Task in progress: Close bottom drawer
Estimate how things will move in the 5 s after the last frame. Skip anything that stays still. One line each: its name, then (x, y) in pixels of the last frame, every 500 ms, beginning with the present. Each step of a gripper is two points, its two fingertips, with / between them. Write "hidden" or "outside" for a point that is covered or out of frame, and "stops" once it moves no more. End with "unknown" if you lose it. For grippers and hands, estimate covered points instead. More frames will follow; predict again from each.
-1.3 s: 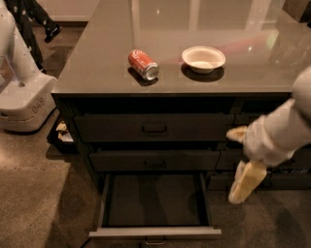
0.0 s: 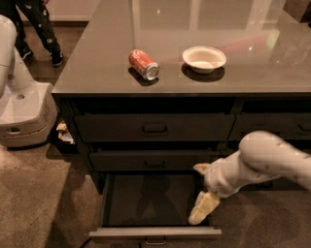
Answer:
white robot gripper with yellow fingers: (194, 167)/(192, 222) (169, 182)/(166, 232) (149, 192)/(145, 239) (148, 200)/(143, 246) (145, 209)/(141, 246) (142, 223)/(139, 246) (140, 238)/(139, 244) (141, 240)/(140, 244) (142, 241)/(142, 244) (142, 241)/(142, 244) (139, 239)/(139, 241)

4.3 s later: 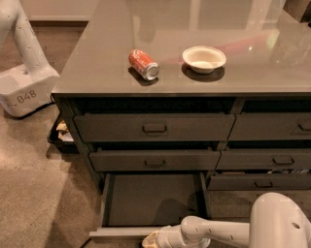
dark grey drawer with metal handle: (155, 207) (155, 207) (155, 207) (155, 203) (155, 195) (155, 193) stops
white robot gripper with yellow fingers: (142, 242)/(142, 245) (140, 240)/(140, 242) (138, 237)/(138, 240) (140, 229)/(135, 246) (146, 214)/(136, 246) (145, 211)/(133, 246) (140, 213)/(129, 245) (136, 219)/(130, 237) (132, 225)/(132, 228) (129, 220)/(129, 223) (127, 214)/(126, 217)

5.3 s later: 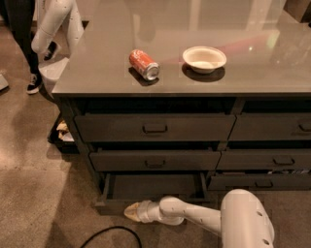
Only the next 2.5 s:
dark grey drawer with metal handle: (155, 190) (155, 188) (155, 186) (155, 184) (155, 180) (155, 176)
white robot gripper with yellow fingers: (125, 211)/(124, 214) (124, 207)/(124, 210) (123, 203)/(123, 205) (123, 197)/(122, 203) (127, 187)/(120, 208) (131, 180)/(120, 212)

